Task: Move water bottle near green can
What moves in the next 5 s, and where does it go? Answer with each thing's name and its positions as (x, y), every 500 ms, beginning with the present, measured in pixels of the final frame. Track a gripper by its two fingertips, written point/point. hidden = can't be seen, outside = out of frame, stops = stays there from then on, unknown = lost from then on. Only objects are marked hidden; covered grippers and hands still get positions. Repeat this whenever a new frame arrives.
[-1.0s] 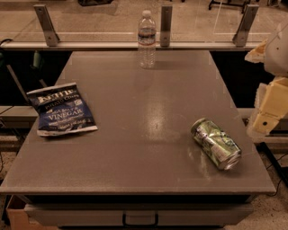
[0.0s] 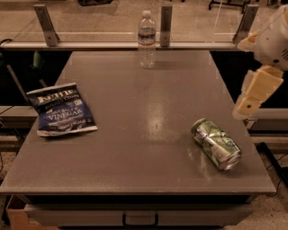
clear plastic water bottle: (147, 41) (147, 41) (147, 41) (147, 41) (147, 41) (147, 41) (147, 41) (146, 41) (144, 40) (149, 35) (158, 31)
robot gripper: (237, 116)/(238, 46) (211, 87)/(223, 30) (189, 67)/(209, 18) (187, 66)/(208, 17) (171, 66)/(194, 22) (153, 63)/(176, 27) (142, 55)/(161, 28) (135, 48)/(148, 30) (135, 42)/(140, 33) (140, 37)/(146, 27) (149, 34)/(155, 23)

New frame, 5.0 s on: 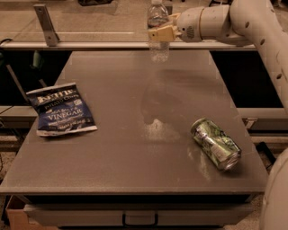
clear plastic water bottle: (158, 31) (172, 40) (185, 49) (200, 59) (209, 69) (214, 79) (217, 89) (218, 91) (220, 93) stops
robot gripper: (149, 34)/(155, 23) (162, 43)/(168, 31) (176, 53)/(183, 39) (189, 63)/(197, 48) (198, 73)/(206, 57) (203, 83)/(211, 68) (207, 93)/(215, 78) (212, 107)/(219, 79) (217, 121)/(222, 80) (230, 124)/(233, 74) outside

